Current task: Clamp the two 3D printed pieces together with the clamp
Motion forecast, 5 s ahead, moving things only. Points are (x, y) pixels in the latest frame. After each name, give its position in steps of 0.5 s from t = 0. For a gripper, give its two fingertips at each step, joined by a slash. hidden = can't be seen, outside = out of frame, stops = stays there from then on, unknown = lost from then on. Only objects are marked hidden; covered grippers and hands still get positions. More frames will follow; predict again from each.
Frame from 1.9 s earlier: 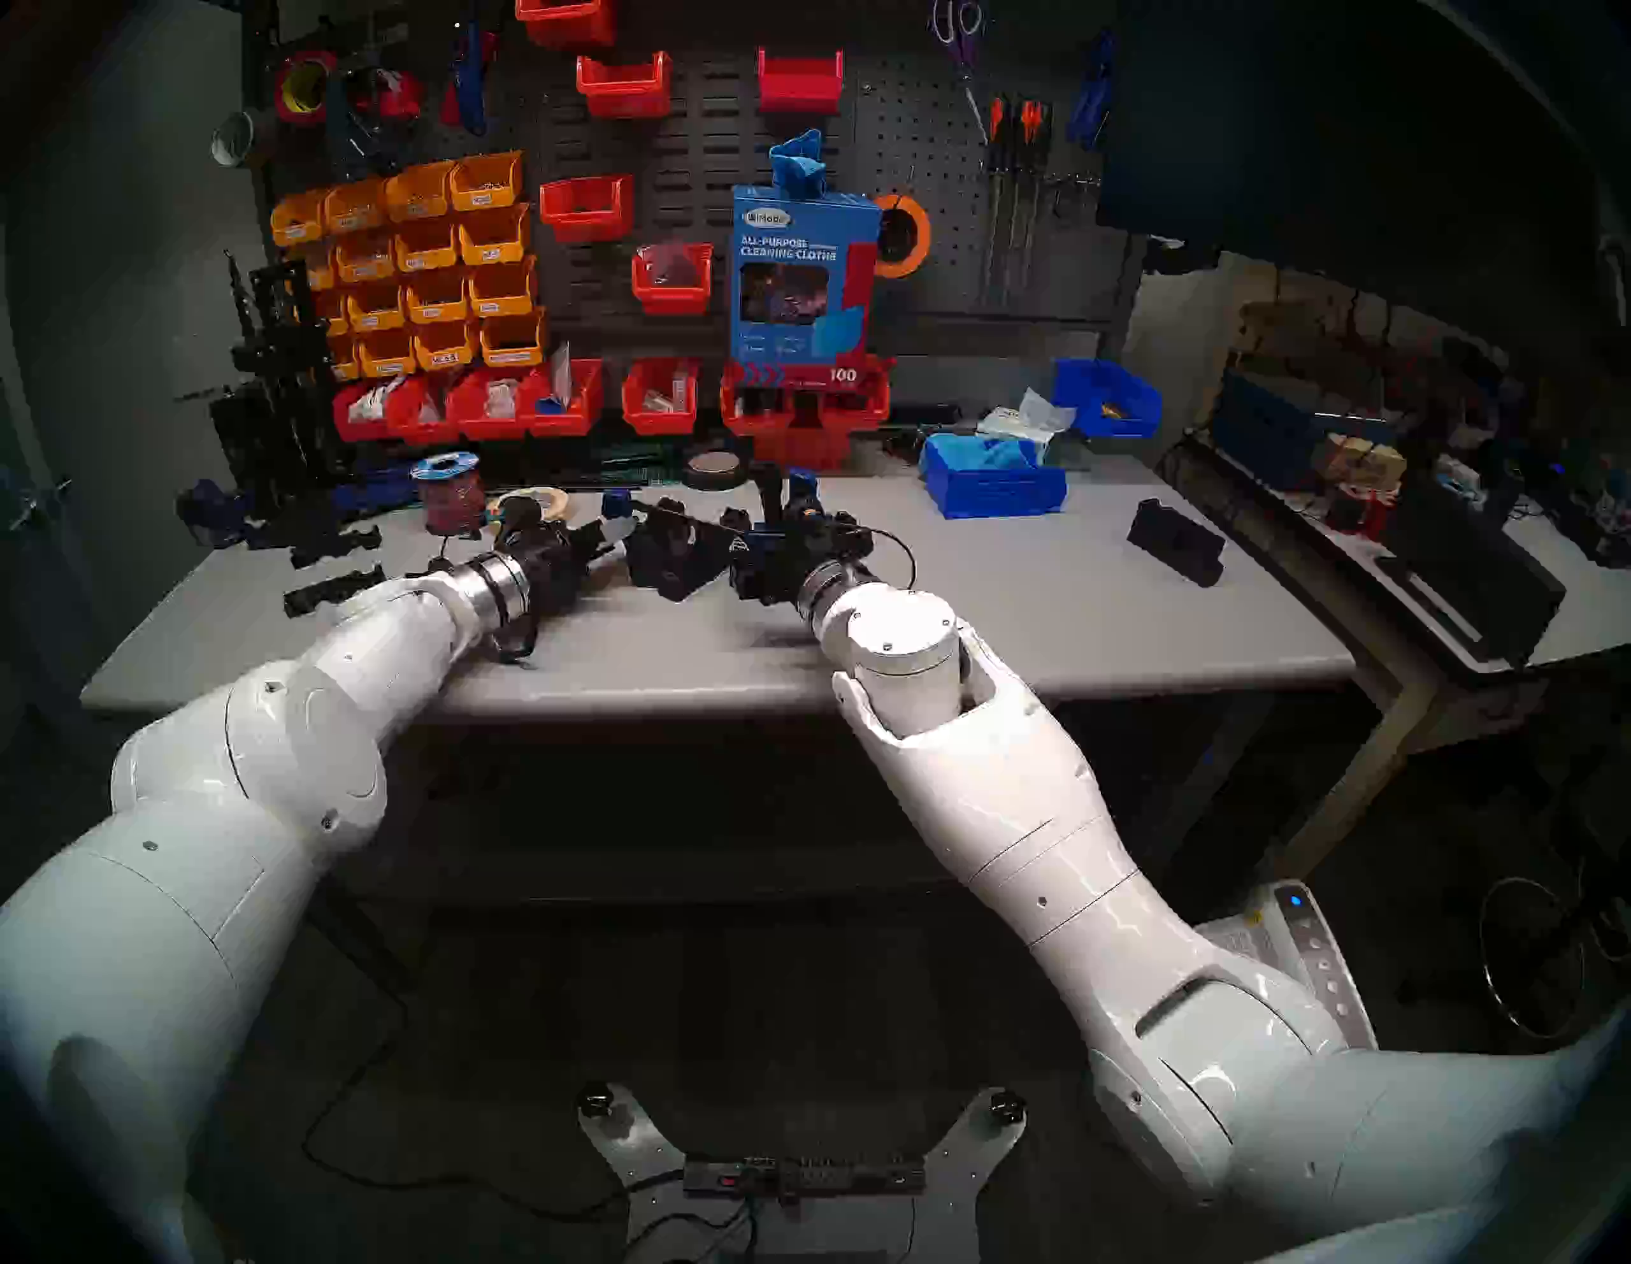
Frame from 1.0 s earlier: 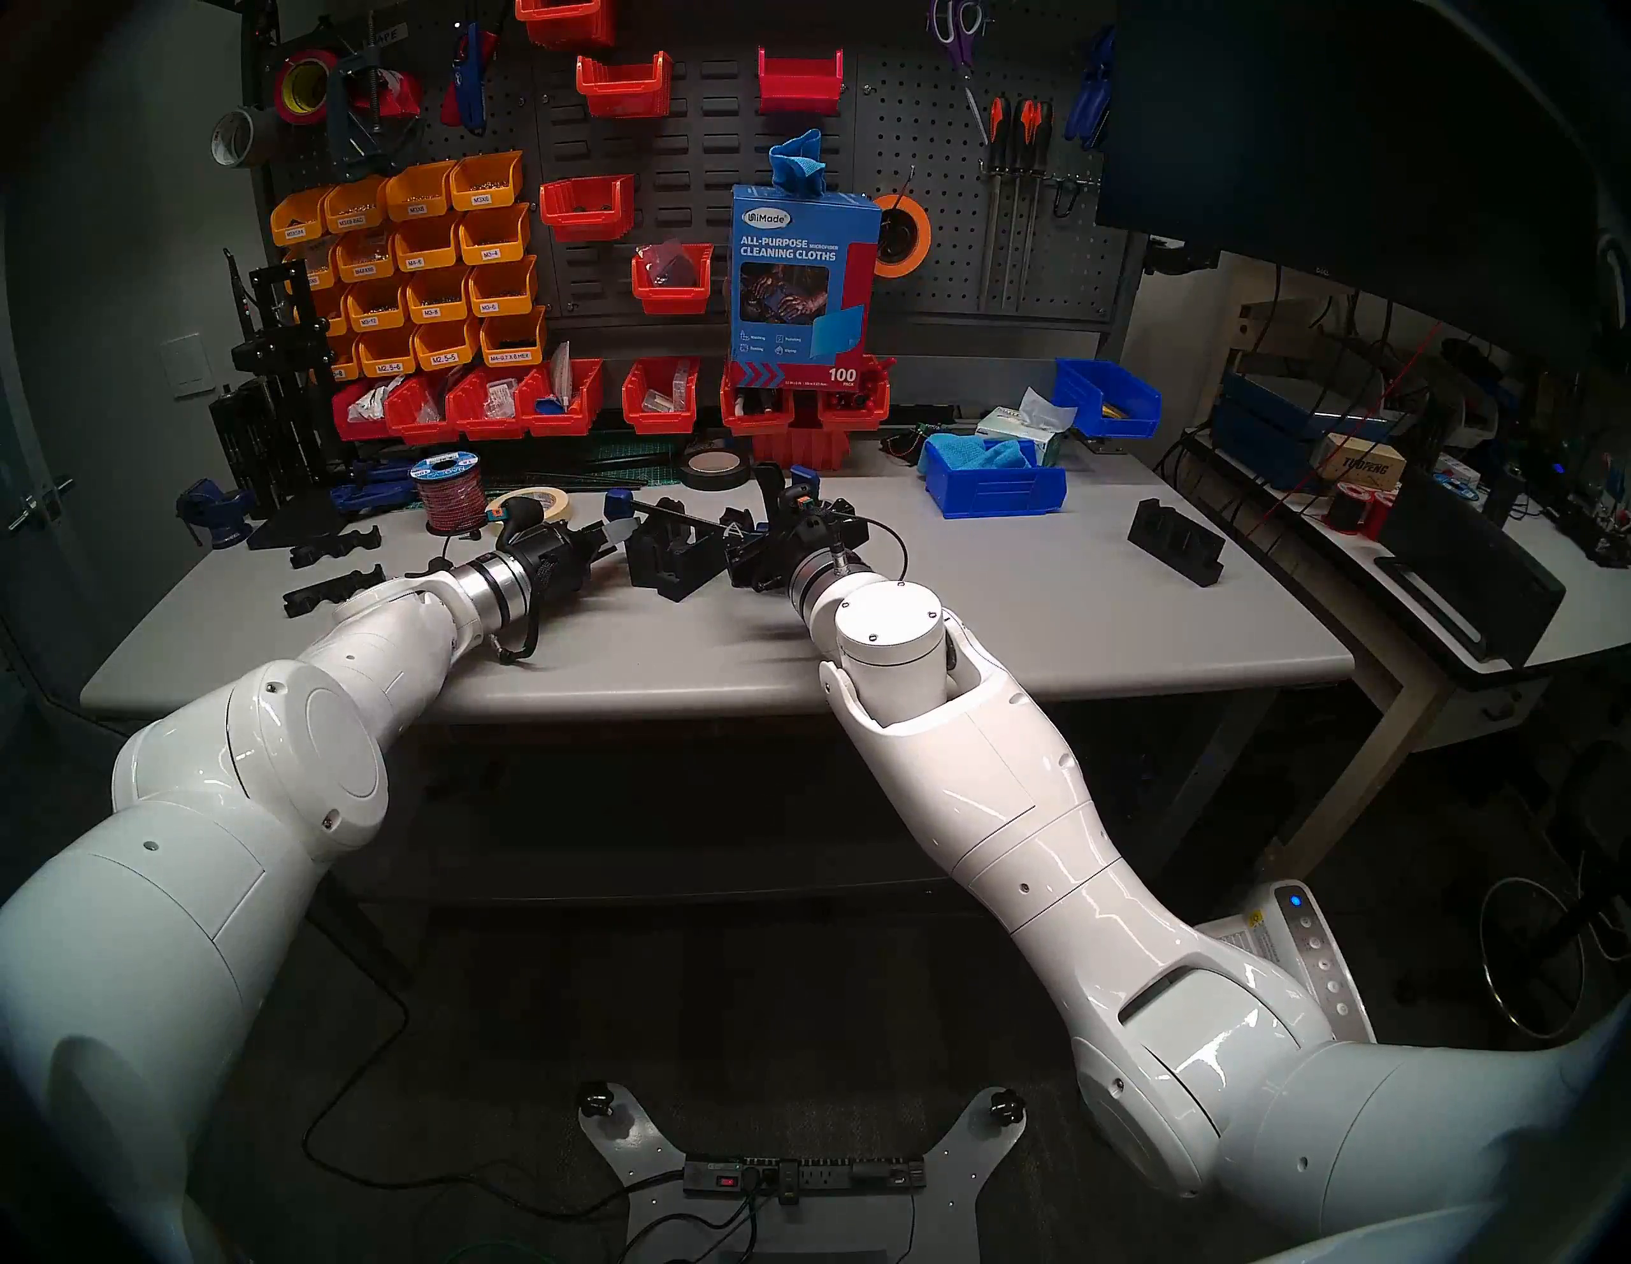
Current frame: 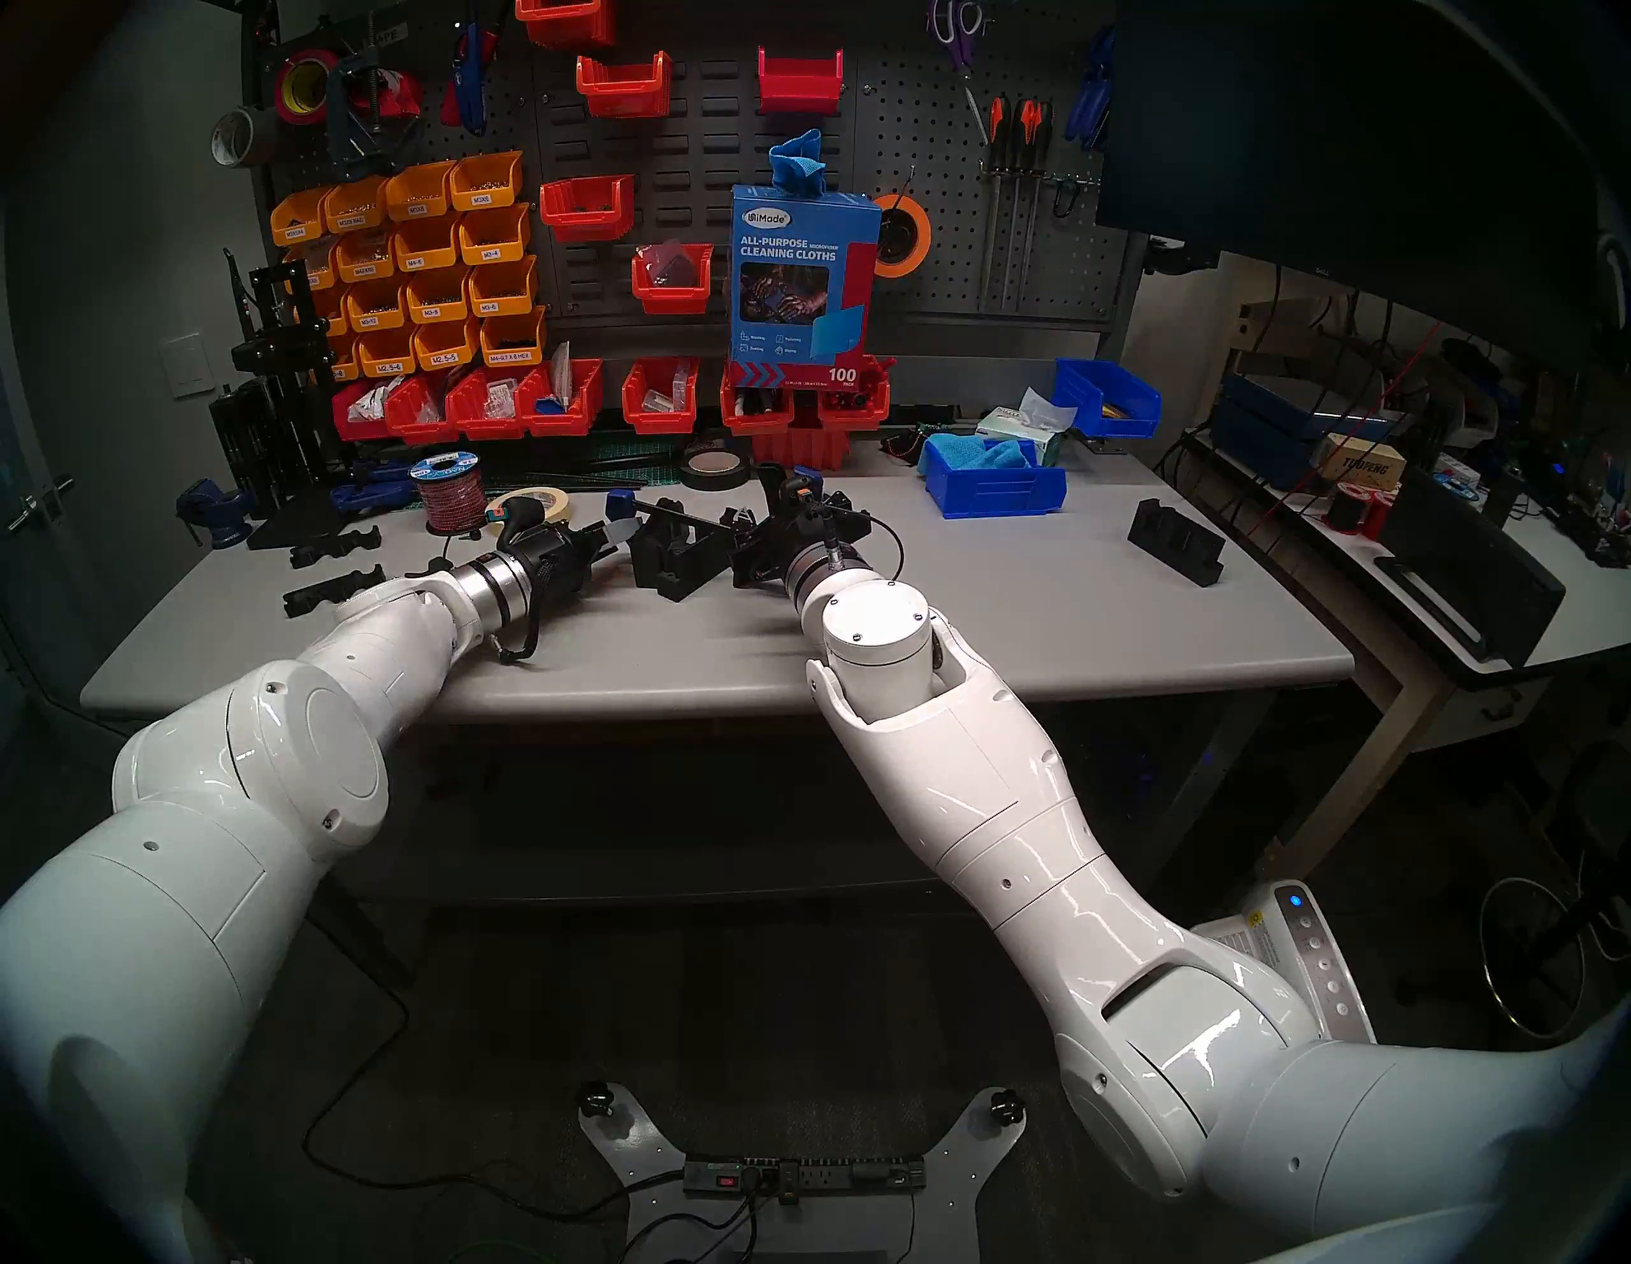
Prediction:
blue and black bar clamp: (734, 522) (731, 522) (729, 522) (727, 522) (720, 520) (715, 519) (710, 518) (706, 517) (701, 517) stops
robot's left gripper: (609, 532)/(612, 530) (607, 533)/(611, 532) (605, 533)/(608, 531) (604, 533)/(608, 531) (599, 532)/(602, 531) (592, 532)/(596, 530) (591, 532)/(594, 530) (588, 531)/(591, 529) (583, 531)/(586, 529) stops
robot's right gripper: (815, 505)/(749, 523) (802, 507)/(756, 519) (793, 508)/(758, 517) (792, 509)/(757, 518) (783, 508)/(748, 517) (774, 507)/(740, 516) (772, 507)/(738, 515) (767, 505)/(733, 513) (760, 503)/(727, 512) (753, 502)/(720, 510) (747, 500)/(714, 509)

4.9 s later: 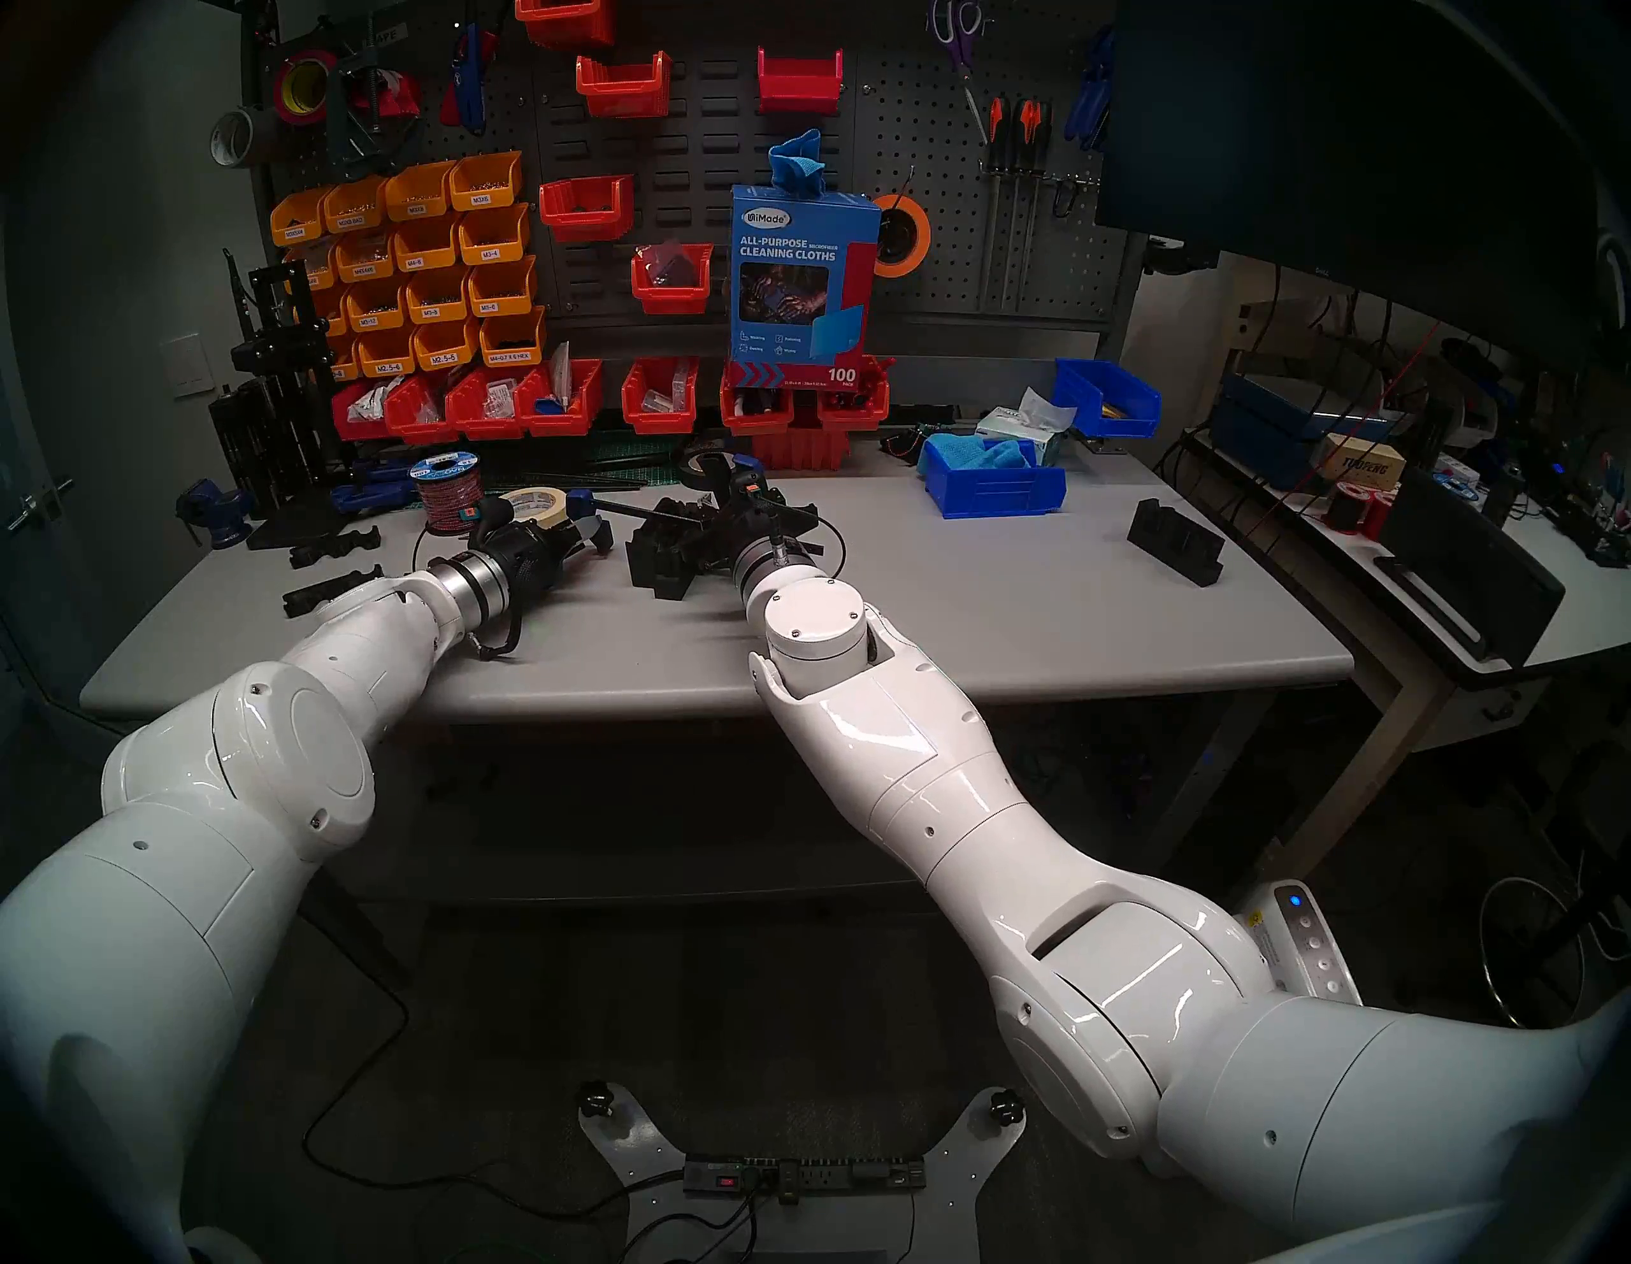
blue and black bar clamp: (691, 515) (686, 515) (678, 512) (673, 512) (670, 512) (667, 512) (664, 512) (662, 512) stops
black 3D printed piece: (655, 556) (650, 553) (642, 550) (637, 550) (635, 550) (630, 550) (625, 550) (620, 550) (615, 550) (608, 548) (600, 548)
black 3D printed piece: (675, 545) (670, 543) (663, 540) (657, 540) (655, 540) (650, 540) (645, 540) (640, 540) (635, 540) (628, 538) (621, 538)
robot's right gripper: (748, 500)/(715, 509) (743, 499)/(710, 507) (734, 499)/(701, 507) (727, 500)/(695, 507) (724, 499)/(692, 507) (721, 499)/(689, 506) (715, 498)/(683, 506) (706, 499)/(674, 506) (699, 499)/(668, 506) (694, 499)/(662, 506) (684, 499)/(653, 506)

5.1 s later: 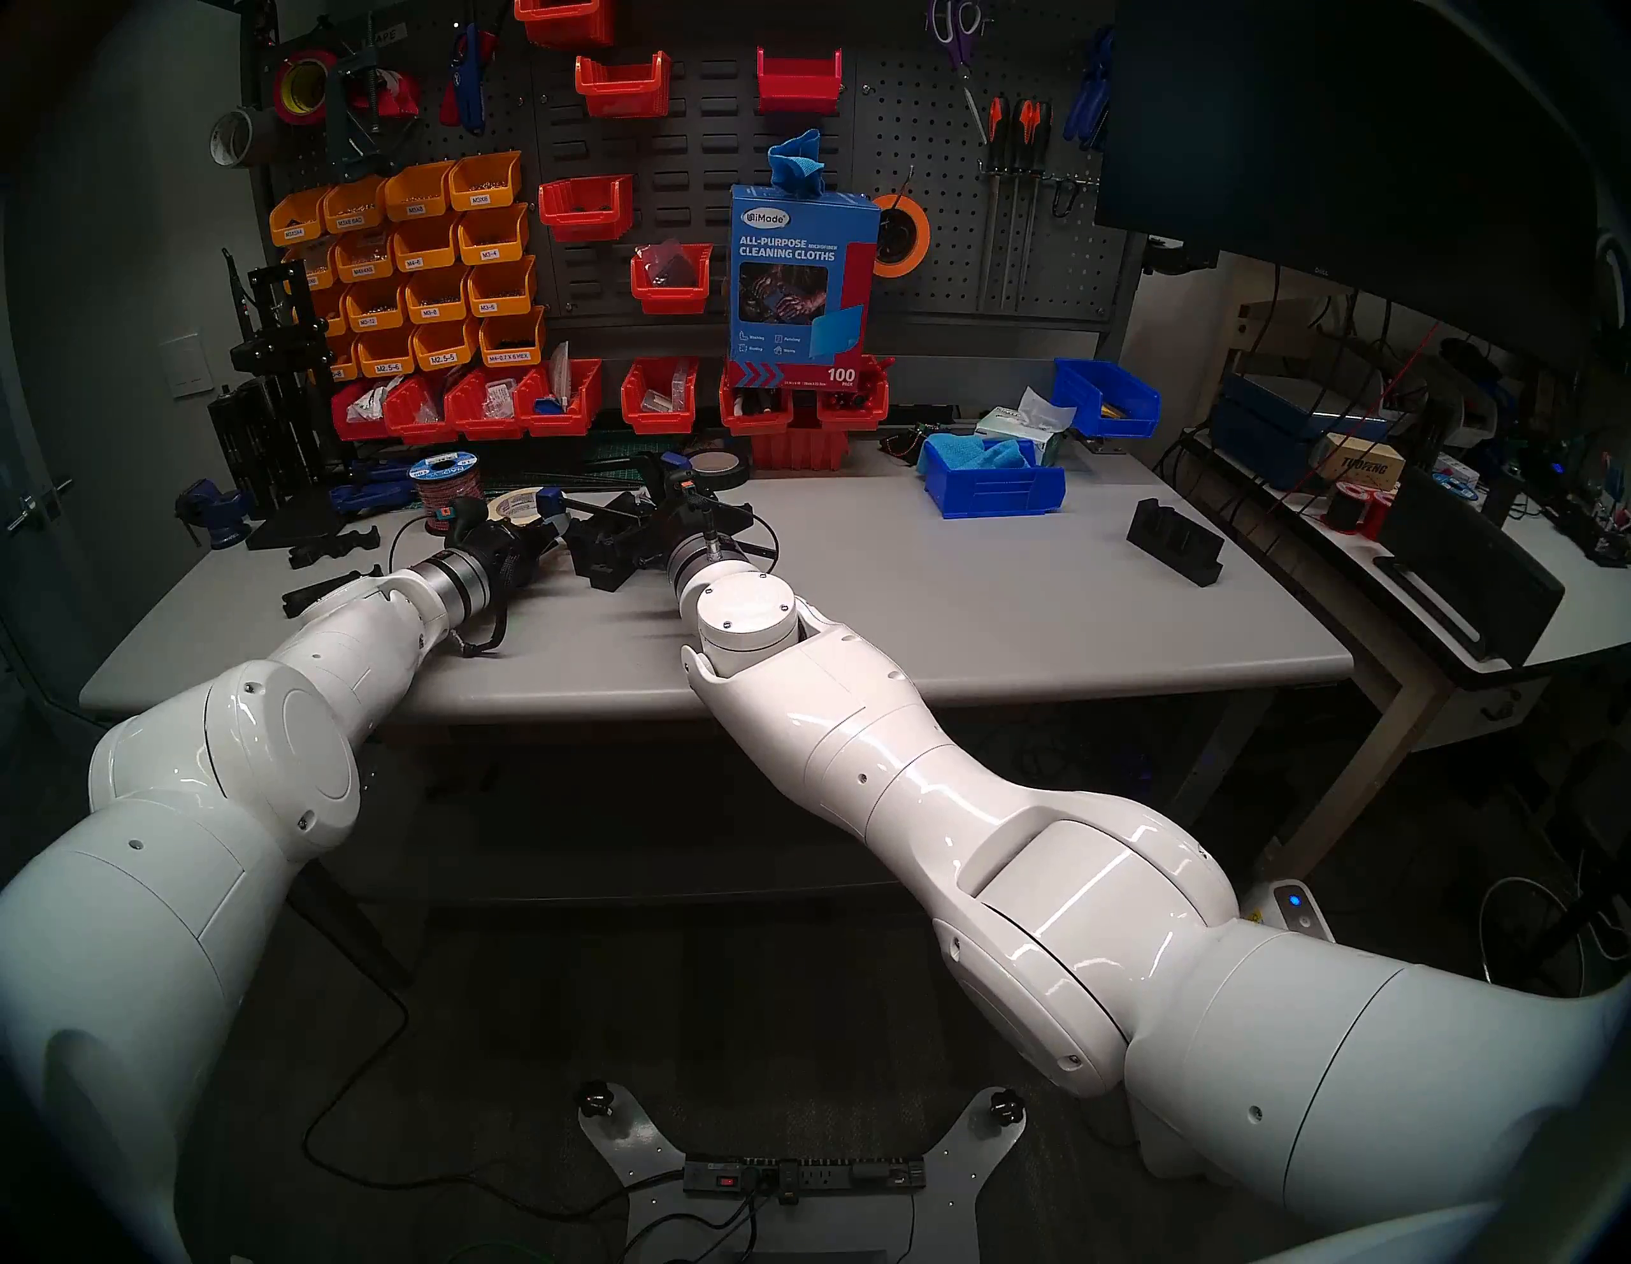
robot's right gripper: (681, 500)/(651, 507) (665, 502)/(636, 509) (650, 504)/(623, 511) (640, 505)/(615, 512) (635, 506)/(612, 512) stops

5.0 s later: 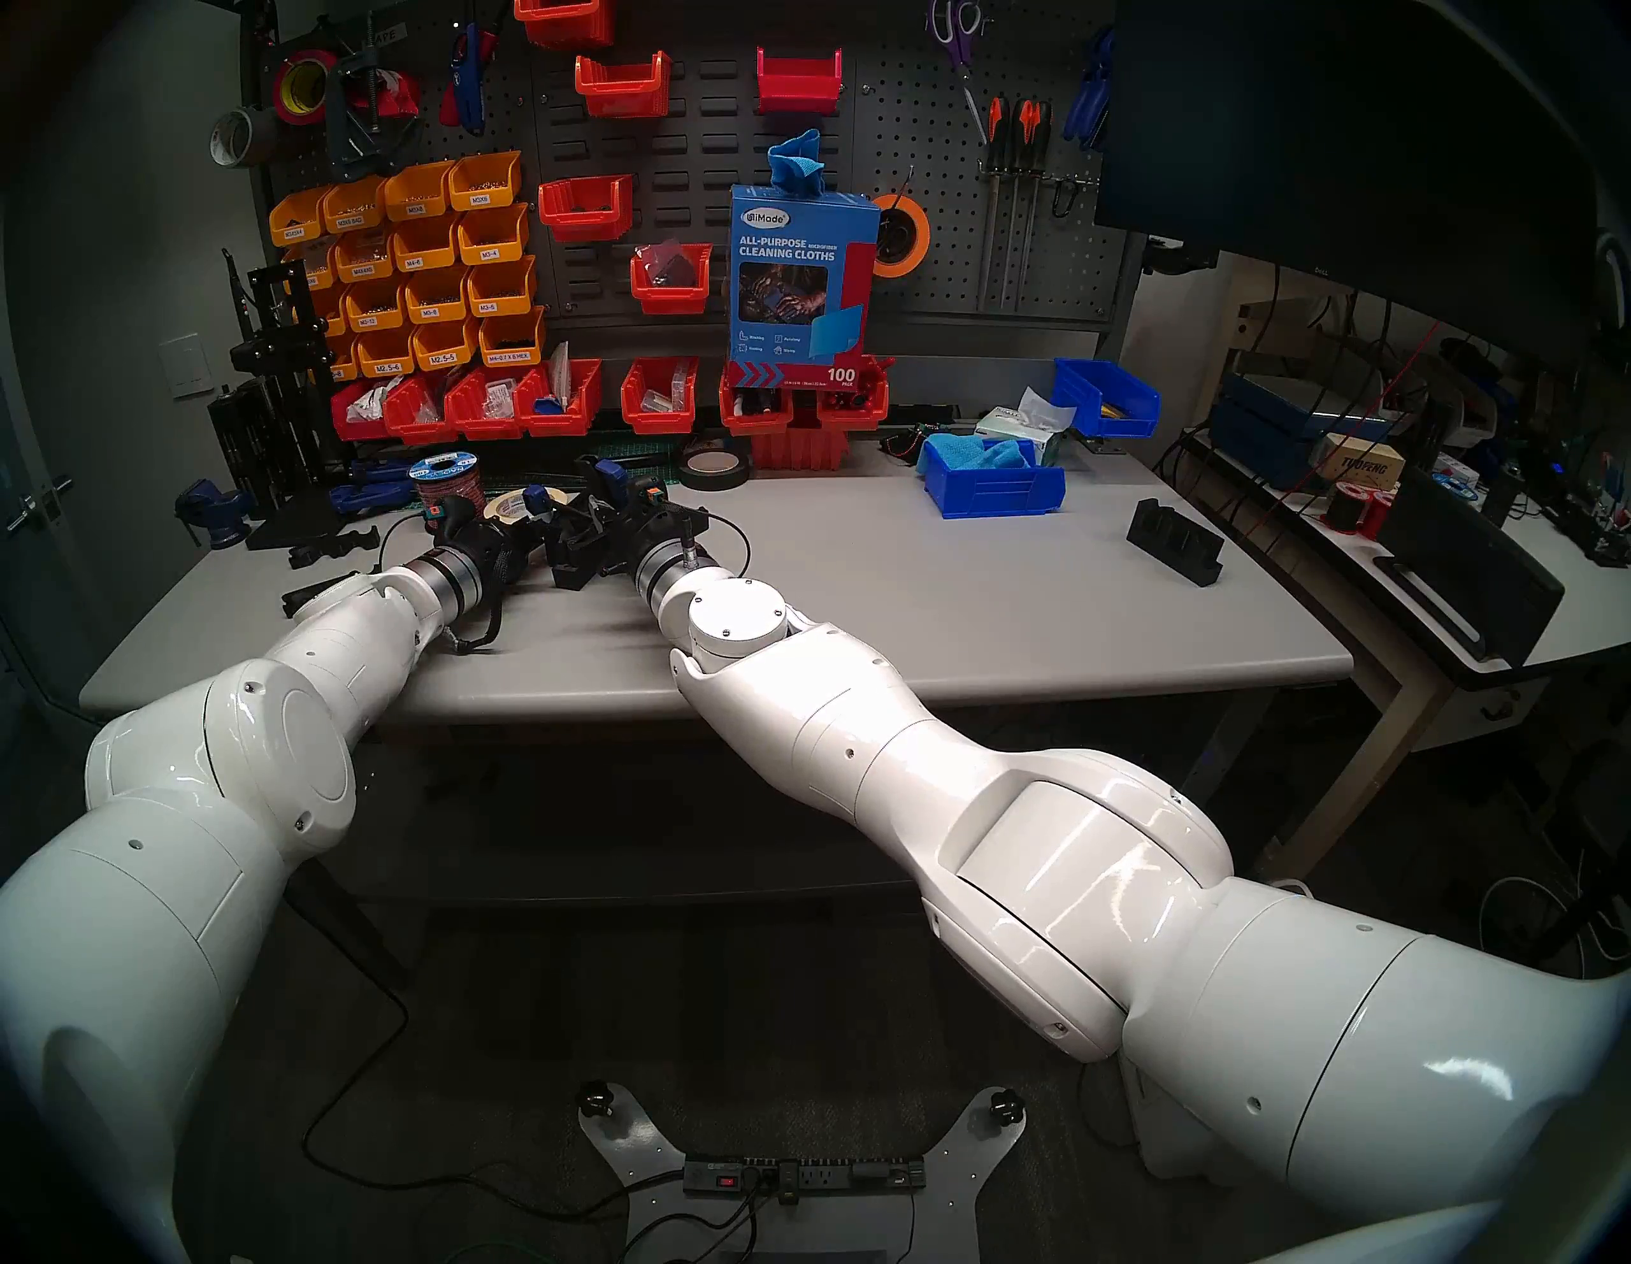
blue and black bar clamp: (624, 505) (632, 512) (632, 512) (643, 508) (653, 504) (664, 501) (681, 498) (701, 495) (713, 499) (724, 511) (731, 522)
black 3D printed piece: (568, 545) (576, 548) (576, 548) (584, 549) (593, 550) (601, 552) (618, 555) (635, 556) (641, 556) stops
black 3D printed piece: (589, 535) (596, 538) (596, 538) (605, 539) (613, 540) (621, 542) (638, 544) (655, 545) (662, 545) stops
robot's left gripper: (532, 528)/(533, 527) (544, 527)/(546, 526) (544, 528)/(546, 527) (549, 528)/(551, 527) (560, 529)/(562, 528) (568, 530)/(569, 529) (582, 530)/(583, 530) (593, 531)/(594, 531) stops
robot's right gripper: (626, 506)/(607, 512) (631, 513)/(563, 534) (630, 512)/(564, 533) (637, 498)/(570, 519) (634, 461)/(566, 481) (630, 441)/(561, 463) (639, 423)/(570, 444) (665, 413)/(597, 435) (676, 419)/(608, 440) (716, 459)/(652, 476) (744, 488)/(688, 501)

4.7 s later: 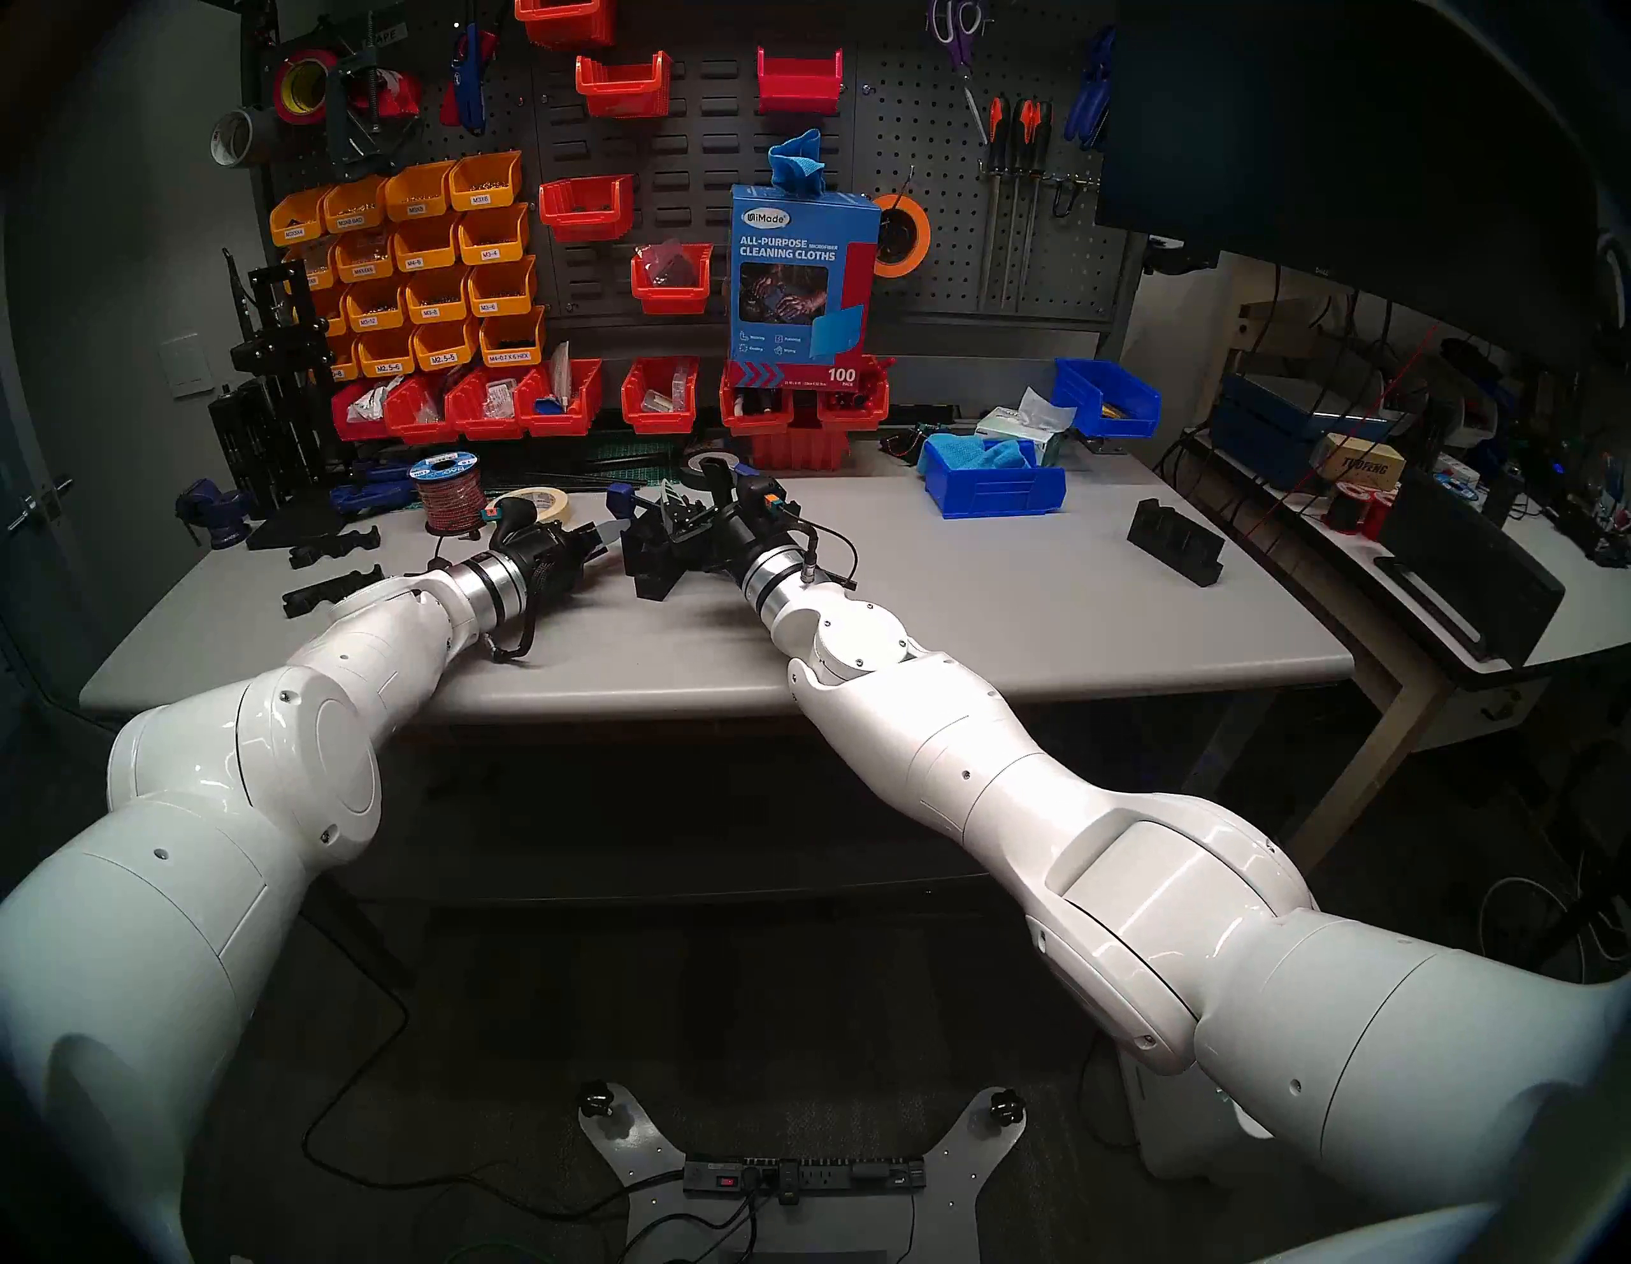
robot's right gripper: (738, 485)/(677, 500) (746, 490)/(688, 503) (752, 486)/(687, 501) (781, 461)/(715, 477) (815, 434)/(747, 450) (839, 424)/(768, 440) (879, 429)/(808, 444) (904, 451)/(833, 465) (921, 470)/(849, 484) (951, 497)/(881, 511) (965, 516)/(895, 531)

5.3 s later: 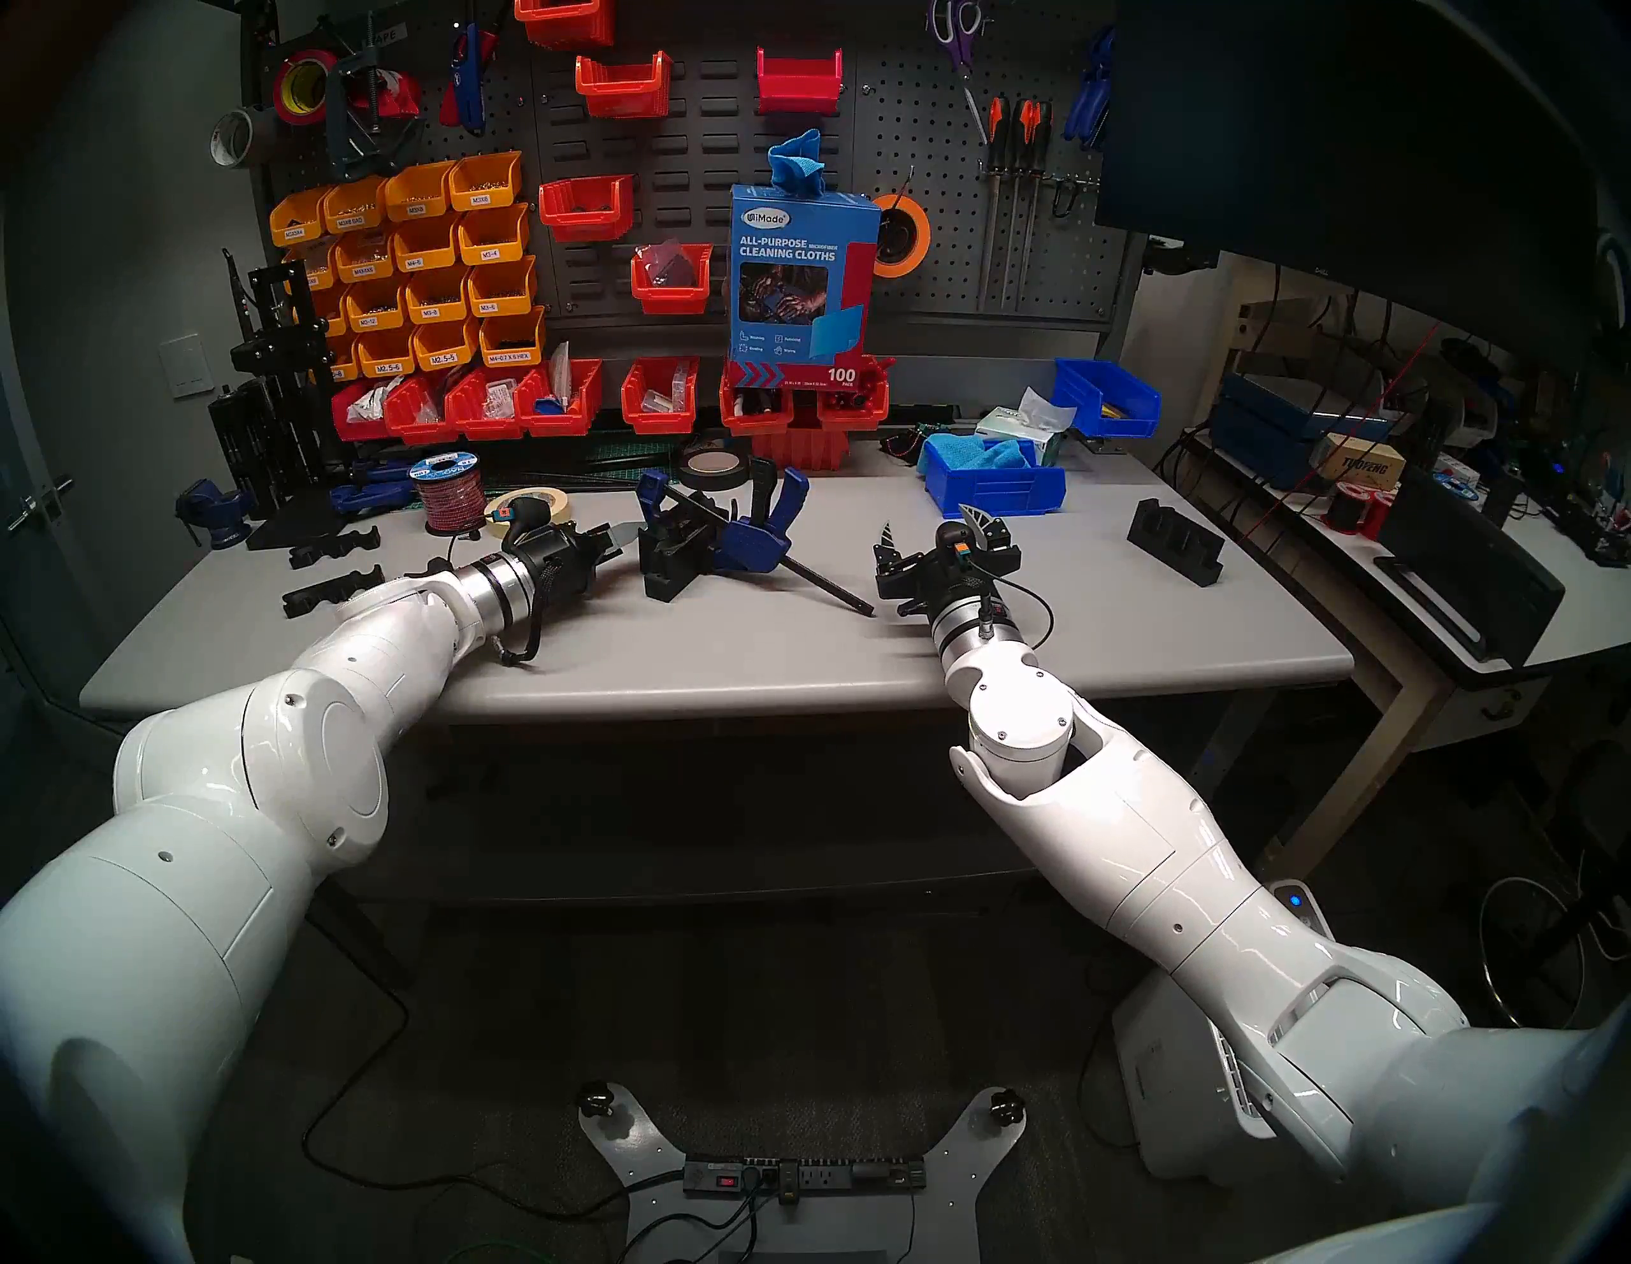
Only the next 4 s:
robot's left gripper: (616, 533)/(617, 532) (616, 533)/(617, 532) (612, 537)/(634, 526) (617, 539)/(646, 525) (595, 543)/(622, 530) (575, 549)/(601, 538) (565, 547)/(597, 541) stops
robot's right gripper: (967, 527)/(898, 542) (966, 536)/(896, 551) (942, 542)/(873, 557) stops

